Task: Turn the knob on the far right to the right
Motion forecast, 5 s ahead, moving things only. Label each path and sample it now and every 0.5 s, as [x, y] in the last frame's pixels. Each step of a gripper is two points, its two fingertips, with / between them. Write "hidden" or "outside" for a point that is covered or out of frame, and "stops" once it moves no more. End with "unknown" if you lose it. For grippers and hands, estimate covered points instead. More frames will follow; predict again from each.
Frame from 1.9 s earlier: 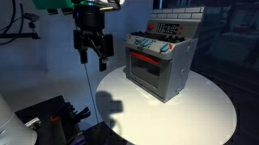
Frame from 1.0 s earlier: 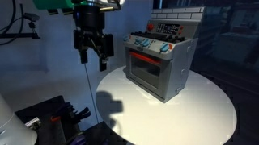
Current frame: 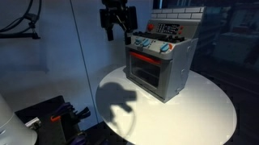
gripper: [127, 45]/[112, 41] [142, 45]/[129, 41] [147, 46]/[135, 41] [150, 46]/[138, 41] [157, 49]/[146, 43] [162, 48]/[151, 42] [164, 47]/[153, 41] [164, 48]/[153, 41] stops

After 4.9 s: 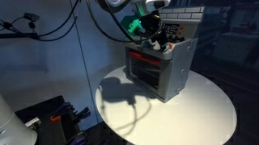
gripper: [163, 50]/[154, 42] [163, 49]/[156, 43] [164, 48]/[158, 43] [163, 48]/[160, 45] [163, 48]/[162, 46] [163, 48]/[162, 46] [163, 48]/[162, 46] [162, 48]/[162, 46] [162, 47]/[162, 46] [161, 47]/[161, 42] [157, 46]/[156, 34]

